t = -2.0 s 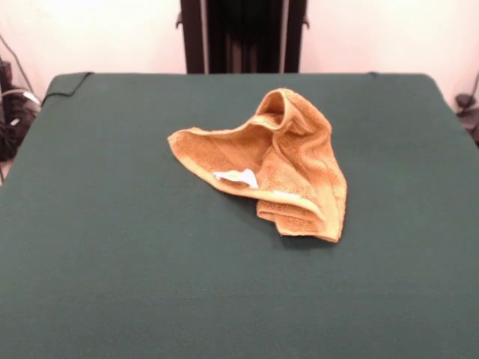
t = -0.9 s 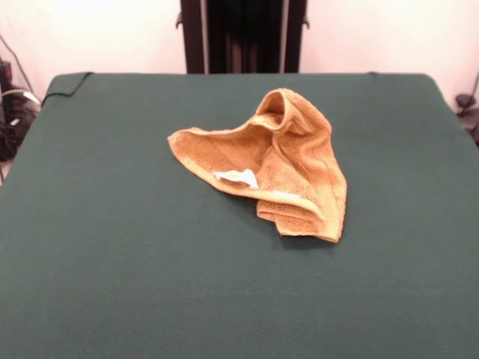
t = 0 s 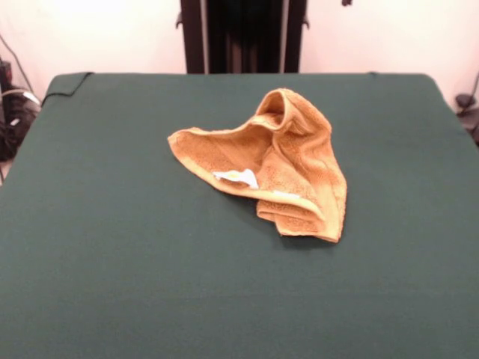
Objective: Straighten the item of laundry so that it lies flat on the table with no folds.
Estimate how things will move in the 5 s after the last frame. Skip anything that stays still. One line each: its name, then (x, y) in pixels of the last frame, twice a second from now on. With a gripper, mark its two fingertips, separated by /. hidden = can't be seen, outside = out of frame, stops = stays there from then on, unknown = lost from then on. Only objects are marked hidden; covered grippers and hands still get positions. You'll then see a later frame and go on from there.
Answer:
gripper: (345, 6)/(316, 0) (347, 20)/(319, 13) (345, 33)/(318, 24) (321, 44)/(296, 33) (289, 63)/(268, 50) (274, 93)/(253, 79) (242, 108)/(222, 94) (194, 112)/(177, 97) (182, 116)/(165, 101) (187, 125)/(170, 110) (183, 132)/(167, 117)

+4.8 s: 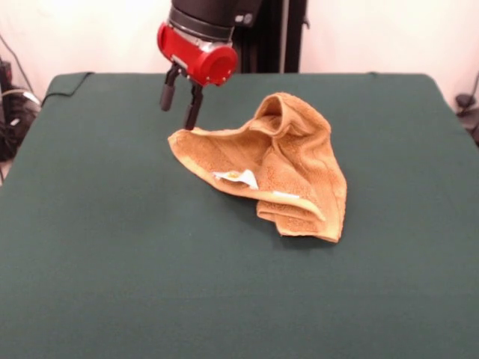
gripper: (186, 129)/(169, 114) (182, 140)/(166, 125) (194, 148)/(179, 133) (214, 158)/(199, 142) (200, 164)/(186, 148) (197, 171)/(183, 156) (205, 174)/(192, 159) (225, 182)/(212, 167) (247, 189)/(233, 174) (274, 180)/(259, 166) (291, 167)/(277, 155)

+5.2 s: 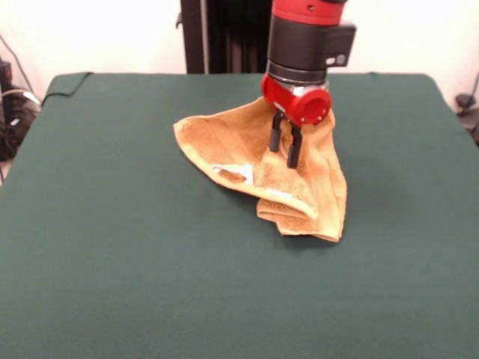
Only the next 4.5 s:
gripper: (291, 167)/(278, 154) (291, 161)/(279, 149) (313, 152)/(299, 141) (387, 115)/(368, 104) (423, 90)/(406, 78) (345, 107)/(334, 95) (314, 110)/(305, 98) (312, 111)/(302, 99) (300, 119)/(289, 108) (279, 127)/(266, 115)

